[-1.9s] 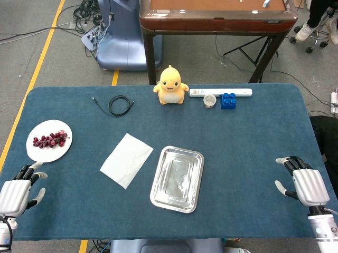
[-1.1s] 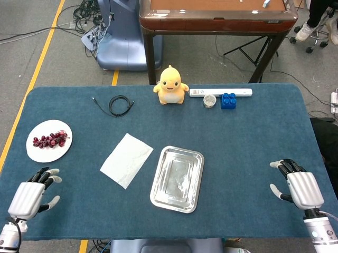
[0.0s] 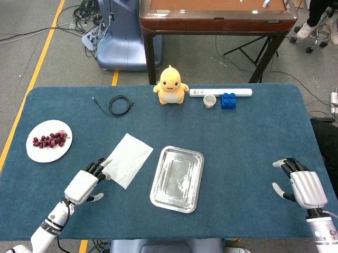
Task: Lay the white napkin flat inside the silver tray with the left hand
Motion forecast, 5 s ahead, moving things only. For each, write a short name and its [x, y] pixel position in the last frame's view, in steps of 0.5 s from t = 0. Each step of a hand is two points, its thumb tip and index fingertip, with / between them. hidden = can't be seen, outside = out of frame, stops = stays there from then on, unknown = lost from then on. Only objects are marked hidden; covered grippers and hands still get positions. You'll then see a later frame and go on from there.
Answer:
left robot hand: [103, 195]/[110, 178] [114, 191]/[119, 179] [114, 187]/[119, 177] [114, 184]/[118, 176] [115, 185]/[118, 176] [115, 185]/[119, 176] [117, 184]/[120, 176] [119, 183]/[121, 177] [120, 181]/[121, 177] [120, 180]/[121, 177] [122, 181]/[123, 178]
right robot hand: [273, 183]/[273, 164] [277, 182]/[277, 163] stops

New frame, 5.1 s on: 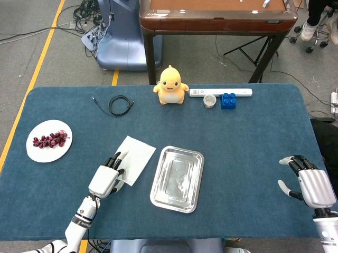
white napkin: [130, 160] [133, 163] [138, 170] [147, 178] [155, 185] [162, 188] [166, 187] [167, 185] [169, 182] [172, 178] [172, 178]
left robot hand: [123, 181]/[124, 178] [125, 183]/[126, 180] [131, 189]/[131, 186] [139, 197]/[140, 195] [146, 205]/[148, 202] [154, 208]/[156, 205] [159, 207]/[161, 204] [162, 206]/[165, 203] [163, 203]/[167, 198] [163, 201]/[172, 190] [162, 200]/[172, 188]

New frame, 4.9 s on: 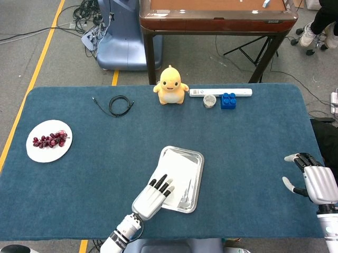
left robot hand: [163, 200]/[174, 187] [157, 202]/[167, 190] [154, 201]/[163, 192] [152, 198]/[161, 189] [155, 201]/[164, 193] [157, 201]/[167, 193] [159, 202]/[169, 194] [163, 203]/[172, 195] [164, 203]/[173, 195] [163, 202]/[175, 192] [138, 188]/[152, 171]

